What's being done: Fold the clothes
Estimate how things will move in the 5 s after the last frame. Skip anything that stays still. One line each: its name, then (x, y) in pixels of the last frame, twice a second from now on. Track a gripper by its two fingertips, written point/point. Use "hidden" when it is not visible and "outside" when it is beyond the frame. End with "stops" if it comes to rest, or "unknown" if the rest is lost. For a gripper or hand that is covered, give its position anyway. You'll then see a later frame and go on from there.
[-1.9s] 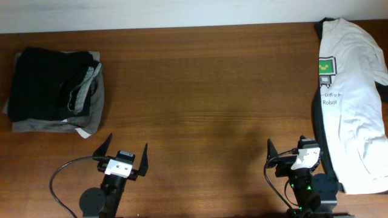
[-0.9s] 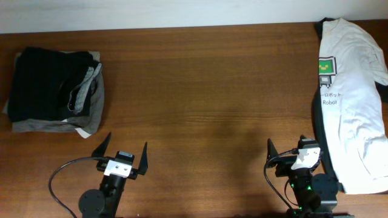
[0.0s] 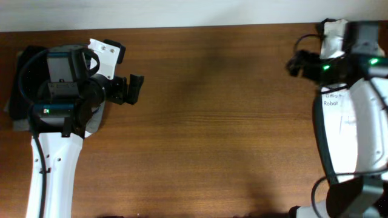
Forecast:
white robot-print T-shirt: (354, 108) (354, 108) (355, 108) (330, 107) (266, 104) (231, 108) (226, 109) (226, 109) (211, 109) (215, 108) (224, 108)
dark T-shirt with white letters: (347, 108) (347, 108) (347, 108) (343, 107) (334, 107) (329, 109) (363, 121) (371, 124) stops
robot's left gripper: (107, 69)/(140, 78) (110, 71)/(142, 80) (111, 70)/(142, 80) (111, 71)/(142, 80) (111, 71)/(142, 80) (110, 69)/(141, 78) (109, 66)/(141, 76) (141, 65)/(158, 70) (148, 94)/(148, 94) (119, 87)/(123, 88) (143, 72)/(159, 76)
robot's right gripper: (285, 66)/(312, 75) (359, 79)/(378, 97) (313, 72)/(329, 77) (324, 79)/(324, 79) (233, 64)/(233, 64) (291, 76)/(291, 76) (369, 141)/(369, 141) (272, 62)/(280, 66) (256, 71)/(270, 73) (269, 112)/(270, 112) (293, 86)/(302, 91)

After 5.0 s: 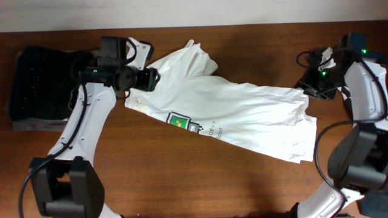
white robot-print T-shirt: (224, 108) (224, 108) (211, 97) (207, 98) (208, 98) (207, 95) (204, 89) (213, 86) (220, 90) (221, 91) (215, 99)
robot's left gripper: (143, 72)/(159, 76) (175, 50)/(184, 56) (150, 36)/(150, 36) (142, 45)/(148, 48) (140, 45)/(150, 50) (137, 29)/(137, 29) outside (120, 35)/(122, 36) (129, 109)/(139, 111) (155, 123)/(155, 123) (158, 149)/(168, 152)
robot's right gripper: (293, 86)/(302, 91) (251, 87)/(264, 90) (302, 87)/(316, 94) (255, 79)/(263, 82) (274, 78)/(274, 78) (296, 69)/(296, 69) (356, 50)/(356, 50) (326, 60)/(326, 60) (308, 120)/(324, 126) (298, 94)/(313, 100) (299, 89)/(319, 96)

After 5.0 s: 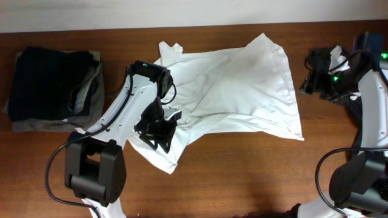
white robot-print T-shirt: (215, 99) (214, 99) (221, 106) (220, 109) (204, 109) (204, 109) (203, 109) (200, 112) (201, 115) (202, 118) (202, 121)
robot's left gripper: (158, 149)/(168, 152) (139, 89)/(154, 92) (146, 97)/(154, 98) (153, 97)/(156, 98) (125, 88)/(132, 89) (142, 102)/(152, 104) (151, 161)/(165, 161) (138, 173)/(138, 173) (113, 169)/(113, 169) (111, 166)/(111, 166) (107, 168)/(108, 167)
robot's right gripper: (299, 89)/(319, 96) (282, 118)/(293, 123) (301, 125)/(302, 125) (319, 122)/(319, 122) (310, 120)/(319, 124) (265, 94)/(273, 95) (275, 89)/(275, 89) (277, 90)/(277, 90) (268, 93)/(277, 95) (272, 111)/(273, 111) (310, 116)/(321, 121)

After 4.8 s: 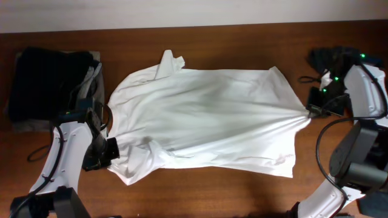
white robot-print T-shirt: (203, 120) (201, 122) (200, 123) (200, 123) (200, 123) (200, 123) (197, 120) (195, 110) (195, 101) stops
robot's left gripper: (108, 167)/(108, 167) (103, 145)/(116, 141) (141, 98)/(149, 100) (143, 84)/(161, 89) (151, 55)/(165, 60) (146, 67)/(156, 70) (135, 53)/(135, 53) (122, 55)/(122, 55) (112, 40)/(125, 41) (92, 83)/(116, 84) (126, 152)/(145, 149)
robot's right gripper: (310, 117)/(310, 117) (289, 71)/(300, 73) (284, 88)/(284, 88) (294, 75)/(307, 79) (285, 82)/(298, 86) (285, 81)/(297, 85) (285, 76)/(297, 80) (276, 82)/(284, 84) (303, 74)/(313, 81) (286, 126)/(300, 132) (284, 139)/(285, 139)

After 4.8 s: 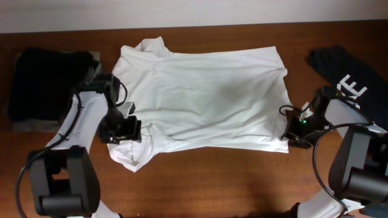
white robot-print T-shirt: (194, 101) (195, 107) (195, 114) (194, 117) (193, 118) (192, 119) (194, 121) (202, 127) (209, 123) (220, 116) (203, 107)
robot's left gripper: (120, 142)/(140, 140) (127, 150)/(145, 148) (122, 160)/(122, 160) (139, 160)/(148, 160) (130, 154)/(130, 154) (124, 158)/(129, 158) (121, 138)/(138, 139) (120, 137)/(139, 137) (140, 108)/(140, 108) (154, 80)/(154, 80) (121, 67)/(124, 67)
robot's right gripper: (281, 140)/(290, 145) (302, 147)/(302, 147) (312, 151)/(315, 153) (285, 159)/(295, 165) (281, 178)/(281, 178) (289, 179)/(289, 179) (281, 149)/(284, 150) (300, 167)/(308, 172) (279, 85)/(279, 85) (306, 53)/(311, 56) (277, 65)/(286, 68)

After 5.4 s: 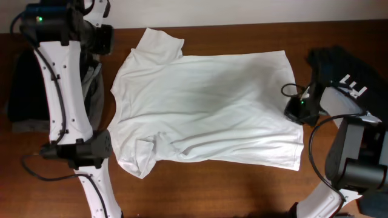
white robot-print T-shirt: (203, 107) (215, 109) (215, 109) (215, 108) (215, 108) (215, 108) (215, 108) (215, 107) (213, 103) (214, 102) (217, 99)
robot's left gripper: (104, 45)/(111, 46) (116, 129)/(127, 128) (153, 148)/(164, 149) (140, 126)/(151, 129) (157, 149)/(160, 150) (123, 137)/(138, 141) (145, 130)/(158, 135) (147, 130)/(148, 130) (142, 113)/(142, 113) (142, 113)/(142, 113) (138, 131)/(138, 131)
robot's right gripper: (288, 118)/(289, 118) (319, 109)/(324, 115) (299, 110)/(306, 114) (308, 132)/(316, 139) (309, 131)/(317, 138) (309, 130)/(317, 137) (309, 130)/(317, 137) (309, 129)/(318, 137) (297, 170)/(306, 179) (289, 167)/(295, 174) (328, 145)/(328, 146)

